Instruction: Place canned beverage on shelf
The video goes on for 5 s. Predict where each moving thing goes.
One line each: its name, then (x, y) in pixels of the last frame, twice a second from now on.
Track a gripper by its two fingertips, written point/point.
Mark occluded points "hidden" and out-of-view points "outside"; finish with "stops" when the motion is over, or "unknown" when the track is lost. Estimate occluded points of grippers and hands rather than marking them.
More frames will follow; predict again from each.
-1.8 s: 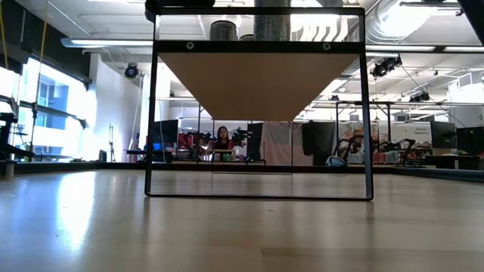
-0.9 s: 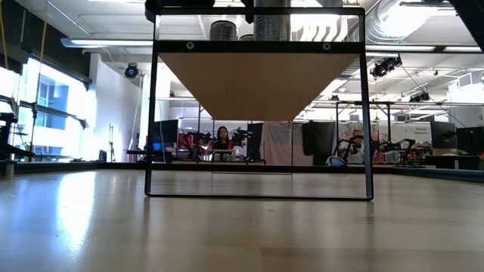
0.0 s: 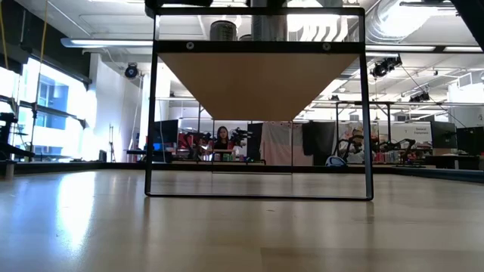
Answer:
silver Celsius beverage can: (269, 25) (270, 31) (271, 36) (267, 37) (267, 36) (267, 37) (268, 37) (269, 37) (269, 36) (271, 36) (275, 33)
robot's left gripper: (210, 5)/(210, 5) outside stops
robot's right gripper: (268, 18)/(258, 33) (259, 33)/(273, 45) (257, 38)/(278, 47) (252, 34)/(274, 47) (253, 34)/(273, 46) (250, 33)/(275, 48) (251, 34)/(273, 50) (263, 37)/(266, 48) (272, 34)/(259, 45) (278, 16)/(258, 33) (286, 7)/(257, 26)

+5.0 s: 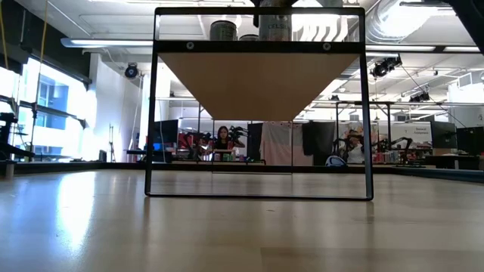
robot's left gripper: outside outside outside outside outside outside outside outside outside outside (188, 3)/(188, 3)
robot's right gripper: (286, 7)/(257, 26) (283, 7)/(256, 28) (267, 3)/(243, 22) outside/(237, 19) (261, 4)/(243, 25) (281, 12)/(256, 31) (285, 13)/(258, 32) (279, 23)/(262, 36) (271, 28)/(266, 42) (258, 33)/(267, 45) (260, 31)/(274, 43)

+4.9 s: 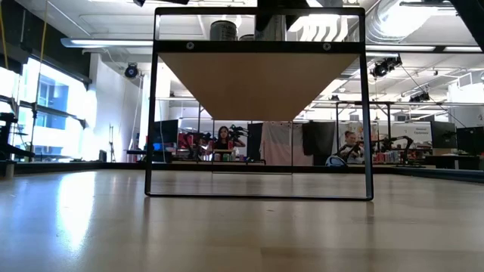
robot's right gripper: (261, 32)/(274, 43) (261, 30)/(274, 43) (261, 30)/(274, 43) (262, 33)/(275, 45) (267, 32)/(275, 45) (273, 35)/(268, 44) (283, 32)/(260, 40) (286, 29)/(256, 36) (270, 25)/(243, 30) (259, 21)/(238, 27) (279, 32)/(255, 40)

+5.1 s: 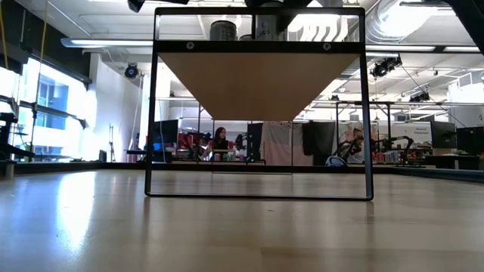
silver Celsius beverage can: (271, 38) (273, 38) (275, 39) (274, 41) (272, 44) (266, 46) stops
robot's left gripper: (188, 3)/(188, 3) (188, 3)/(188, 3) (188, 2)/(188, 2) (188, 2)/(188, 2) (188, 2)/(188, 2) (188, 2)/(188, 2) (188, 2)/(188, 2) (188, 2)/(188, 2) (188, 1)/(188, 1) outside outside
robot's right gripper: (280, 31)/(255, 40) (281, 28)/(258, 38) (275, 36)/(263, 41) (267, 40)/(273, 50) (263, 40)/(272, 50) (254, 36)/(260, 47) (254, 36)/(259, 47) (252, 36)/(257, 46) (246, 32)/(255, 46) (236, 2)/(243, 23) outside

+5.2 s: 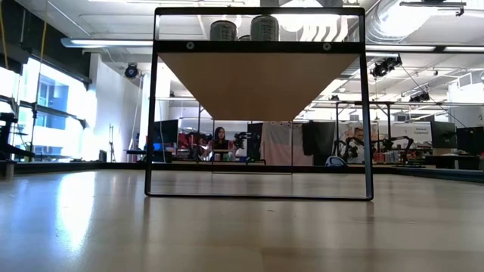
robot's right gripper: outside outside/(304, 13) outside/(292, 6) (292, 15)/(293, 17) (280, 56)/(280, 56) (276, 62)/(276, 62) (276, 64)/(276, 64) (272, 60)/(272, 60) (271, 59)/(271, 59) (269, 56)/(269, 56) (272, 63)/(272, 63)

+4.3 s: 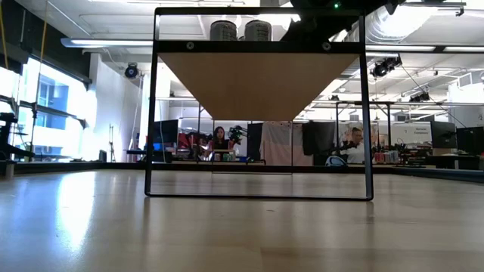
robot's left gripper: outside outside outside (200, 29)/(200, 29) (203, 50)/(203, 50) (207, 52)/(207, 52) (197, 50)/(197, 50) (180, 10)/(180, 10) outside stops
robot's right gripper: (269, 57)/(269, 57) (272, 62)/(272, 62) (269, 60)/(269, 60) (269, 60)/(269, 60) (269, 60)/(269, 60) (267, 59)/(267, 59) (276, 62)/(276, 62) (295, 51)/(295, 51) (297, 33)/(297, 33) outside outside

